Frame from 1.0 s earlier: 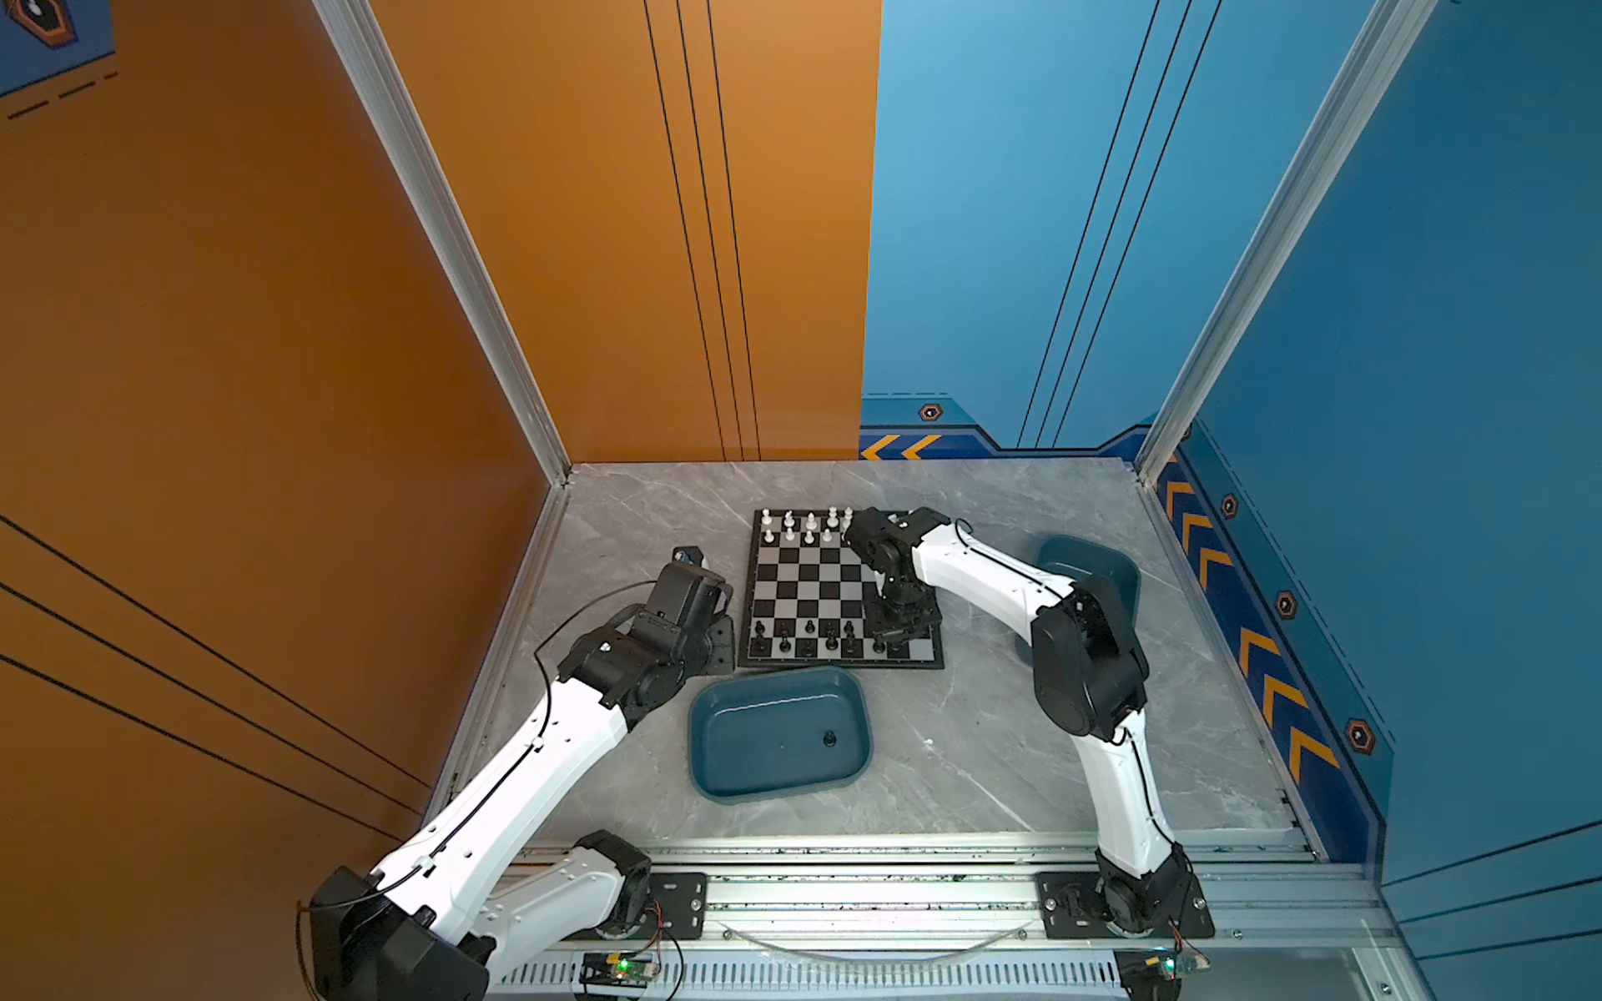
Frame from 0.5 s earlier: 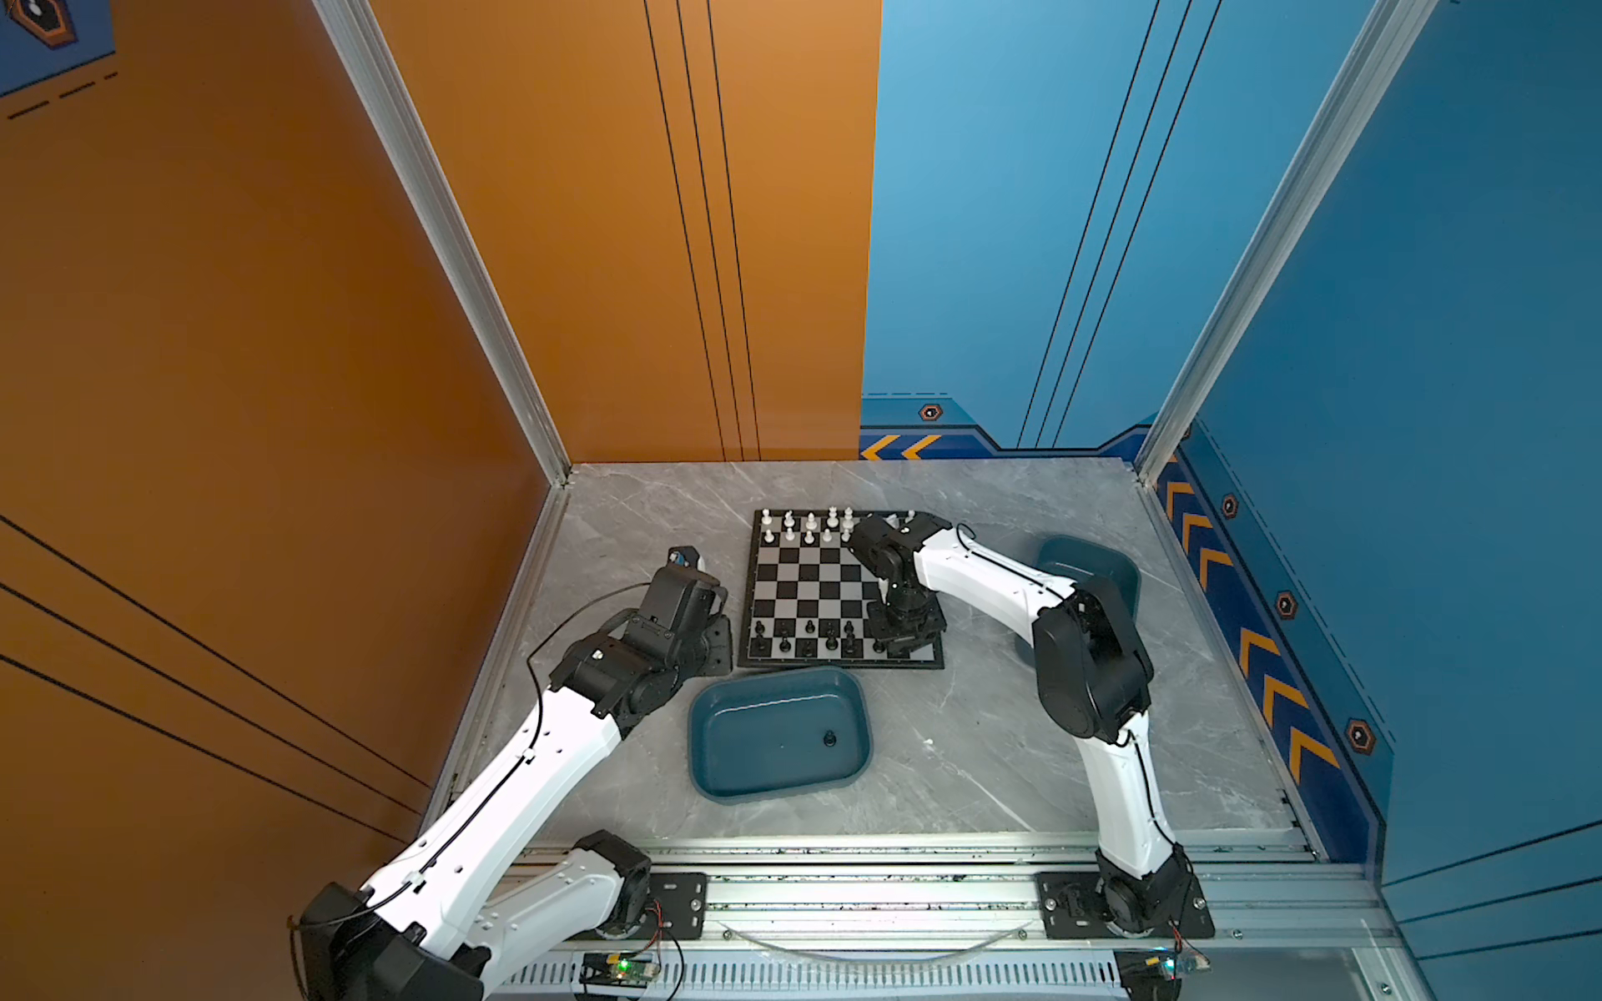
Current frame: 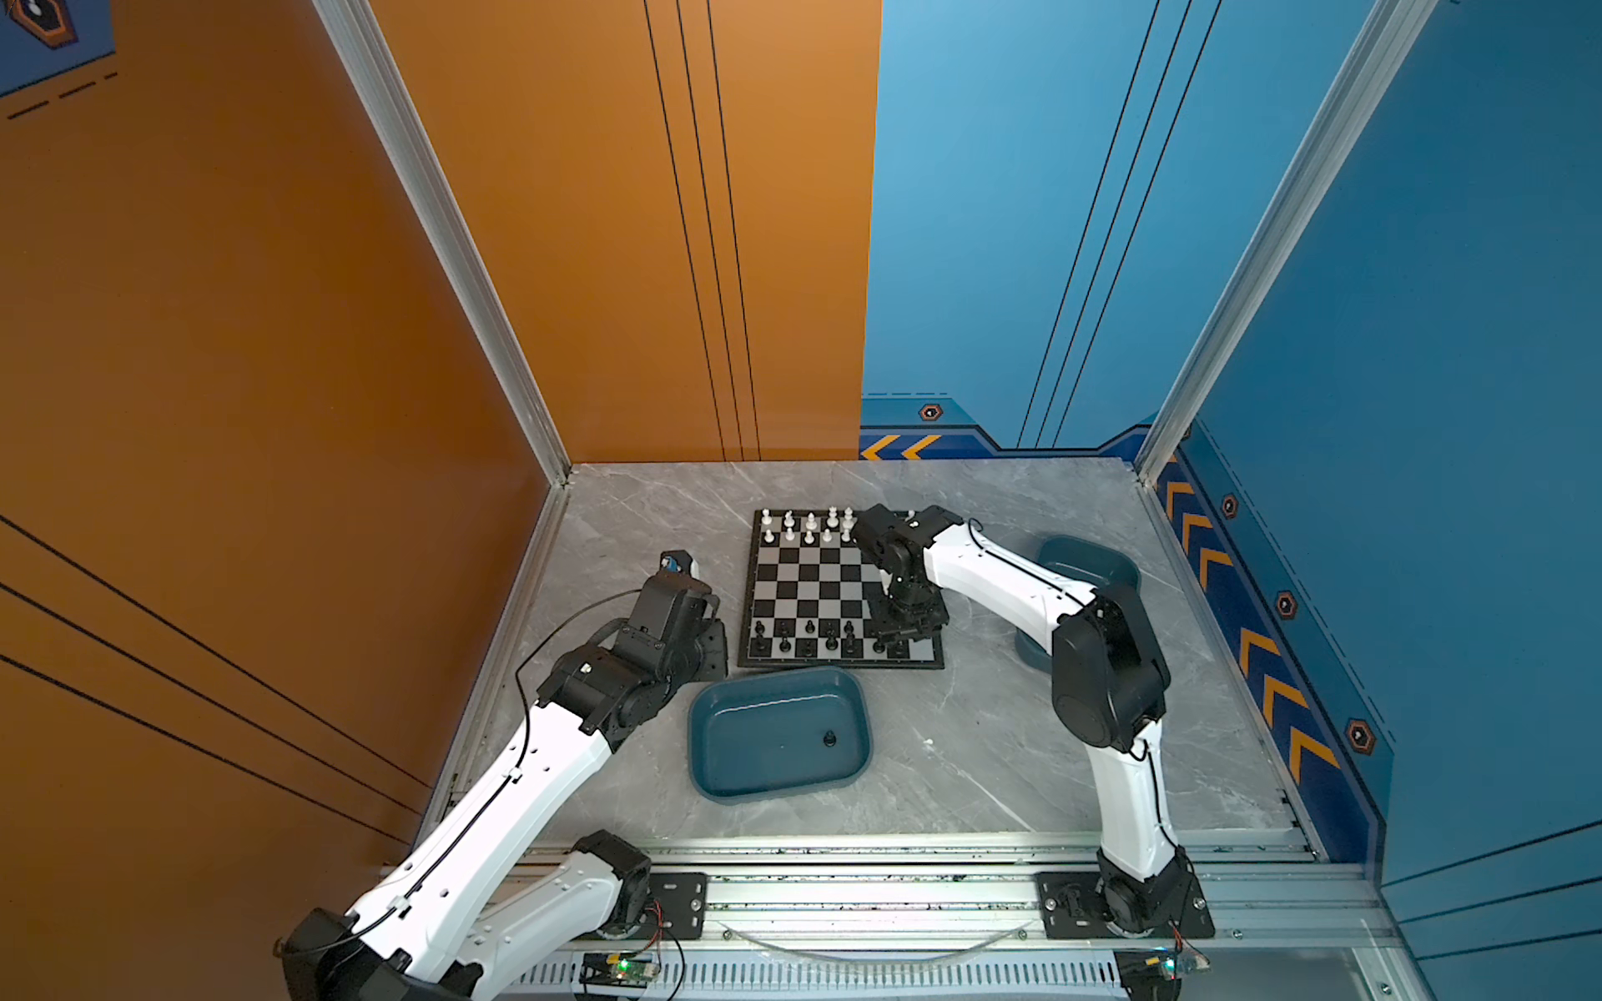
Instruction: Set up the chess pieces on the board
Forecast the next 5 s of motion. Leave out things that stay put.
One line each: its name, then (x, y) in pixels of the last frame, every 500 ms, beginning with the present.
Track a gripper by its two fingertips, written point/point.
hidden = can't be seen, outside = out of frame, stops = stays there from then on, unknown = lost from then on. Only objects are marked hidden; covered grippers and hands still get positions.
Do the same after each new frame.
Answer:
robot's left gripper: (692, 637)/(720, 635) (664, 675)/(695, 670) (658, 696)/(697, 688) (659, 696)/(699, 689) (660, 696)/(700, 689) (659, 696)/(700, 689) (664, 686)/(705, 681) (679, 663)/(719, 658) (689, 648)/(728, 644) stops
robot's right gripper: (888, 643)/(913, 639) (834, 676)/(858, 668) (820, 717)/(844, 706) (816, 737)/(839, 726) (820, 738)/(835, 730) (828, 733)/(835, 730) (845, 648)/(853, 647) (932, 643)/(940, 642) (931, 648)/(938, 647) (919, 641)/(927, 640) (911, 637)/(924, 635)

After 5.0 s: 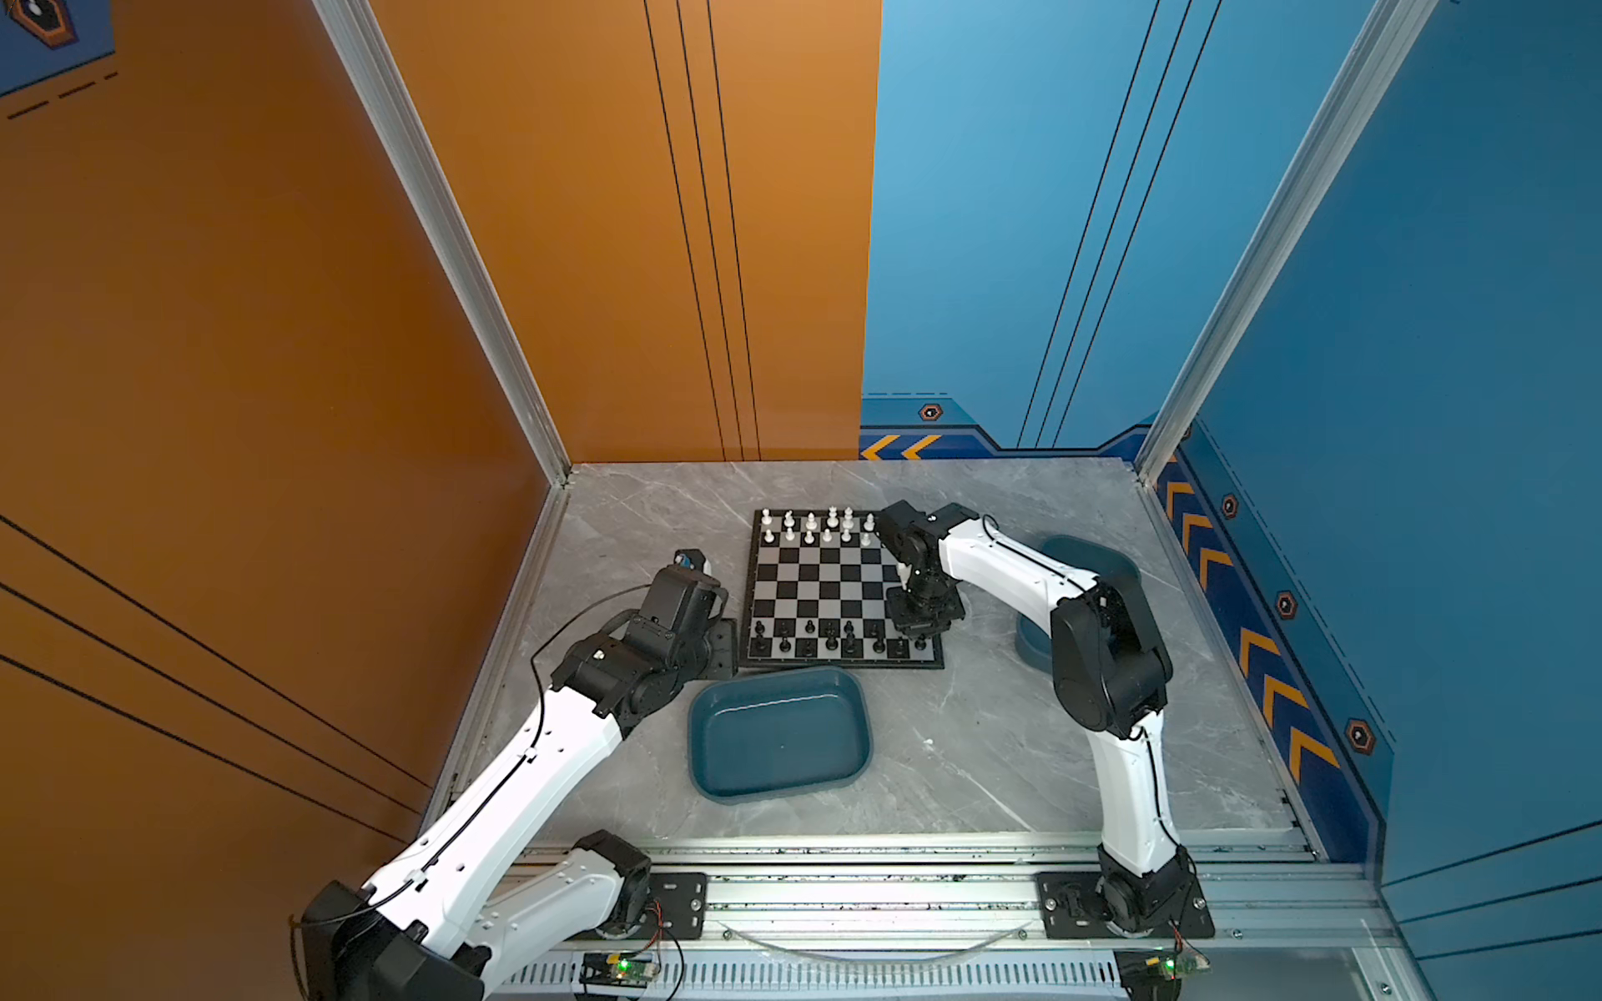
robot's left gripper: (696, 638)/(735, 638) (700, 632)/(738, 632) (700, 630)/(737, 629) (698, 629)/(735, 628) (695, 630)/(735, 630) (653, 601)/(722, 597) (640, 599)/(706, 588) (659, 644)/(725, 635) (625, 609)/(689, 600) stops
robot's right gripper: (911, 637)/(924, 635) (912, 640)/(926, 638) (914, 643)/(923, 641) (914, 648)/(930, 645) (904, 635)/(941, 631) (928, 558)/(996, 553) (1101, 587)/(1177, 613) (1075, 613)/(1143, 638) (1067, 592)/(1135, 606) (1055, 587)/(1120, 599) (1042, 601)/(1104, 609)

